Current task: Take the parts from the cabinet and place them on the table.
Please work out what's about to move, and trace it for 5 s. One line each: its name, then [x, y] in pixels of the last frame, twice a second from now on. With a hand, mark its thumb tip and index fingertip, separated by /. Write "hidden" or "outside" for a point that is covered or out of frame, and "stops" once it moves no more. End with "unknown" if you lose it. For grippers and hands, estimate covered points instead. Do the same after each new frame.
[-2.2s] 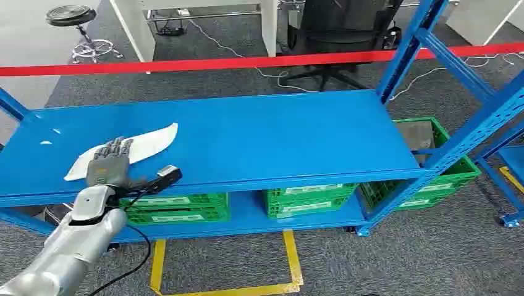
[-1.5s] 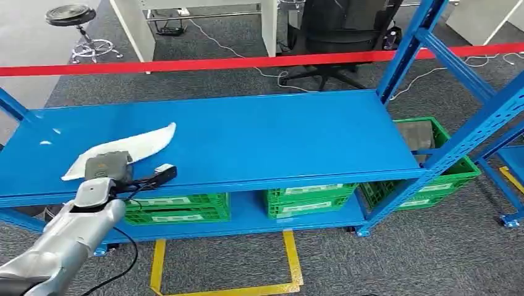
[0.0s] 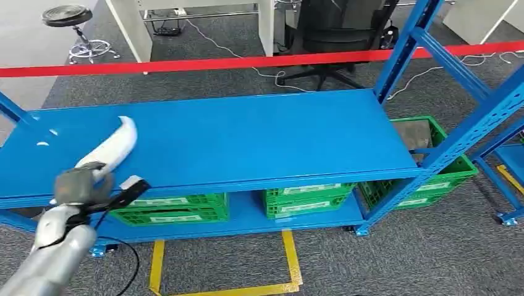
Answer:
white curved plastic part: [100, 159] [51, 166] [22, 172] [22, 178] [22, 184] [35, 191] [57, 198] [80, 206] [84, 207] [78, 205] [78, 203]
left five-fingered robot hand: [109, 173]/[103, 164] [68, 186]/[51, 184] [43, 195]/[19, 198] [41, 199]/[18, 202] [39, 203]/[17, 206] [52, 210]/[30, 211] [75, 219]/[52, 217] [98, 228]/[75, 223] [104, 230]/[80, 224] [98, 227]/[74, 222] [98, 225]/[75, 220]

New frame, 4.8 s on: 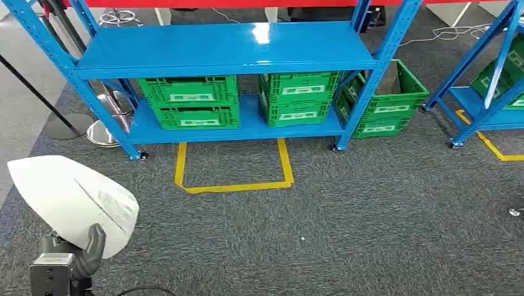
white curved plastic part: [75, 204] [82, 202] [80, 200] [75, 209] [75, 209] [81, 210] [79, 216] [71, 218] [64, 216] [56, 215] [47, 215]
left five-fingered robot hand: [96, 225]/[72, 220] [102, 226]/[79, 219] [102, 223]/[78, 218] [97, 231]/[74, 226] [99, 232]/[75, 226] [106, 234]/[82, 229] [105, 237]/[81, 232] [97, 238]/[74, 234] [88, 235]/[65, 233] [76, 235]/[52, 233] [64, 235]/[40, 234]

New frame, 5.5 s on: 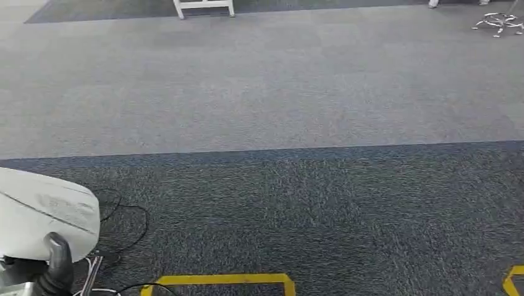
white curved plastic part: [39, 214] [20, 217] [5, 233] hidden hidden hidden hidden hidden hidden hidden hidden
left five-fingered robot hand: [52, 235]/[28, 234] [20, 234]/[5, 234] outside outside outside outside outside outside outside outside outside

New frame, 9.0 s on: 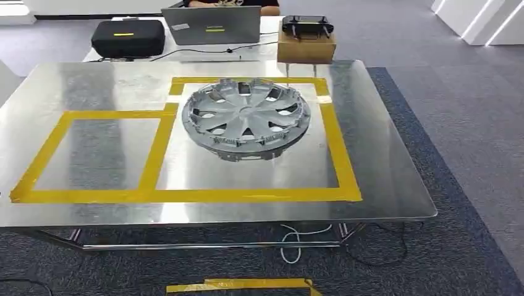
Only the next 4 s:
white curved plastic part: hidden hidden hidden [110, 149] [107, 152] [108, 152] [110, 151] [102, 155] [92, 155]
left five-fingered robot hand: outside outside outside [124, 162]/[112, 140] [158, 169]/[118, 130] outside outside outside outside

